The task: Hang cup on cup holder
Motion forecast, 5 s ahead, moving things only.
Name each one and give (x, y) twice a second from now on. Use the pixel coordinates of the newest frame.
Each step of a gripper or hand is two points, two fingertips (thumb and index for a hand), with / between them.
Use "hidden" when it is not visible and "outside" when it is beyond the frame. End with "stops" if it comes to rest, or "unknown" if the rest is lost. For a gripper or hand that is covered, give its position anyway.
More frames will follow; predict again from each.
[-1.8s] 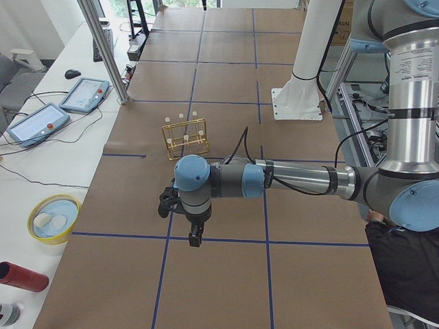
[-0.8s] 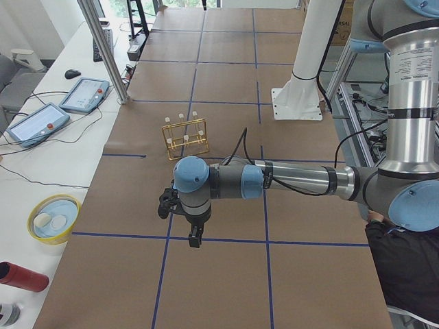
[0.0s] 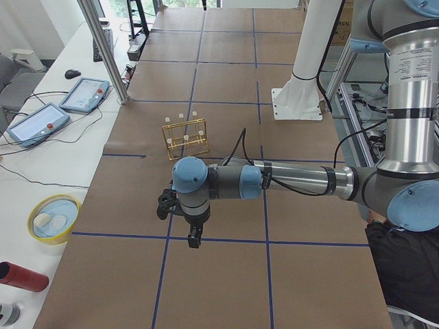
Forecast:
robot's left gripper: (198, 243)/(203, 218) (192, 242)/(199, 217) (182, 234)/(188, 210) (171, 220)/(178, 197) (165, 194)/(171, 175) (169, 175)/(173, 157) (179, 175)/(183, 157) (185, 186)/(187, 168) (185, 193)/(186, 175) stops

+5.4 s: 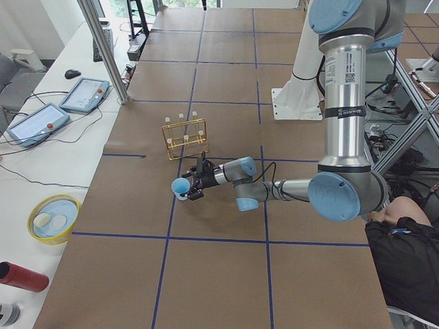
light blue cup: (181, 188) (181, 188) (181, 188) (181, 188) (180, 188) (180, 188) (179, 188) (178, 184) (178, 180) (182, 169) (188, 154)
human hand: (372, 213)/(368, 219) (372, 212)/(368, 216) (372, 210)/(368, 213) (372, 210)/(368, 212) (372, 209)/(368, 211) (372, 209)/(368, 211) (372, 208)/(368, 210) (373, 208)/(369, 210) (373, 208)/(369, 210) (375, 213)/(372, 215) outside
robot's left gripper: (181, 195)/(182, 178) (180, 197)/(182, 180) (183, 198)/(185, 181) (184, 201)/(186, 185) (179, 202)/(181, 185) (177, 202)/(178, 185) (178, 202)/(179, 187) (177, 201)/(177, 189) (175, 194)/(176, 182) (179, 182)/(181, 171) (183, 168)/(187, 158)

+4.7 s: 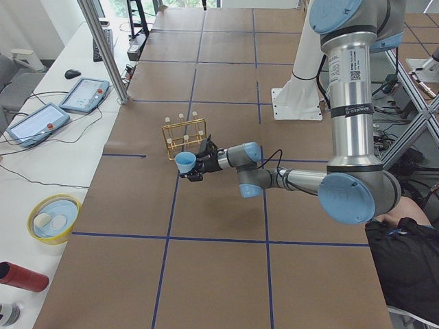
light blue cup: (185, 162) (191, 148) (189, 143) (187, 138) (193, 134) (196, 124) (199, 117) (201, 120) (202, 124) (203, 128) (203, 128)
human hand: (377, 217)/(373, 219) outside outside (378, 218)/(375, 220) (375, 215)/(371, 218) (377, 211)/(370, 214) (379, 207)/(370, 211) stops
robot's left gripper: (181, 176)/(184, 165) (185, 162)/(190, 154) (182, 152)/(189, 151) (177, 143)/(183, 150) (183, 132)/(186, 145) (187, 116)/(188, 131) (191, 109)/(192, 124) (193, 114)/(193, 128) (194, 120)/(194, 135) stops

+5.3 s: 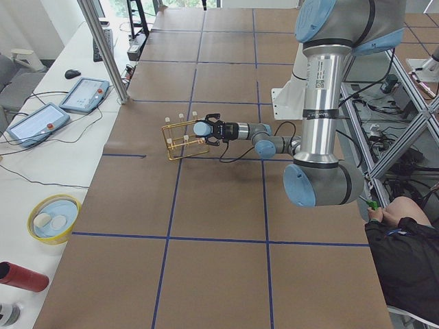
light blue cup: (202, 129) (202, 130) (201, 131) (201, 135) (200, 139) stops
robot's left gripper: (195, 122)/(195, 136) (195, 123)/(195, 137) (195, 124)/(195, 137) (197, 122)/(197, 140) (197, 121)/(197, 140) (199, 121)/(198, 142) (200, 125)/(198, 145) (199, 134)/(199, 145) (200, 142)/(203, 137) (204, 143)/(207, 126) (199, 147)/(202, 130)

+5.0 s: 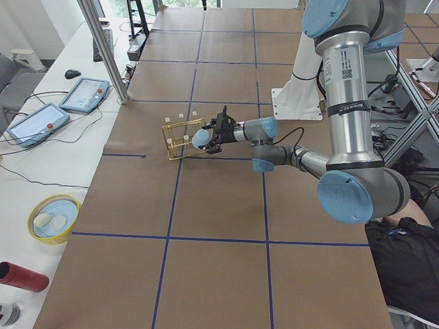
robot's left gripper: (199, 147)/(202, 129) (193, 162)/(199, 146) (193, 180)/(200, 163) (176, 195)/(188, 180) (179, 216)/(192, 198) (187, 236)/(196, 212) (191, 240)/(198, 216) (187, 238)/(194, 213) (185, 238)/(192, 213) (187, 242)/(194, 217) (187, 246)/(194, 221)

